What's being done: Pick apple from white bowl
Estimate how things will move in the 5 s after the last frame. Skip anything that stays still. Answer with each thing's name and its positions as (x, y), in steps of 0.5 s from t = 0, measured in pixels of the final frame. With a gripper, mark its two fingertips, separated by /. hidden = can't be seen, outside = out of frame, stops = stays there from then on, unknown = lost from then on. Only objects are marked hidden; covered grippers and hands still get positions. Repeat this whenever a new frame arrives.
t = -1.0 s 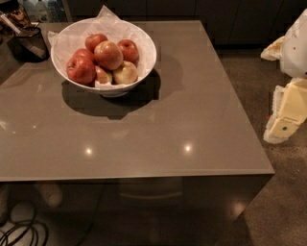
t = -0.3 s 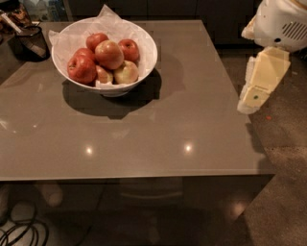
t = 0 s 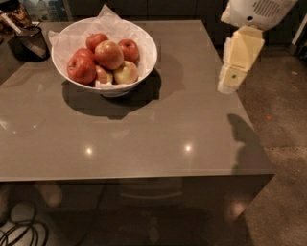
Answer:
robot gripper: (224, 90)/(223, 19) (218, 86)/(218, 13) (202, 75)/(204, 8) (181, 61)/(185, 2) (171, 55)/(175, 0) (153, 50)/(155, 0) (141, 49)/(141, 1) (133, 49)/(131, 3) (128, 53)/(125, 8) (125, 59)/(121, 14) (122, 63)/(117, 20)

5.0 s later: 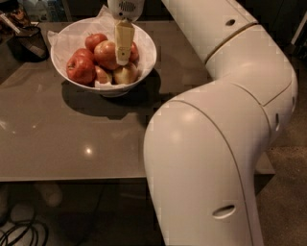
red-yellow apple: (108, 55) (108, 55) (108, 55) (108, 55) (108, 55) (108, 55) (108, 55) (108, 55) (108, 55) (107, 53) (106, 46)
robot gripper: (122, 63)/(117, 20) (120, 64)/(115, 23) (119, 65)/(114, 25) (117, 64)/(112, 26) (116, 66)/(110, 28) (116, 69)/(111, 31) (115, 71)/(110, 34) (114, 71)/(109, 37) (114, 68)/(109, 42) (113, 66)/(109, 41) (113, 60)/(108, 34)

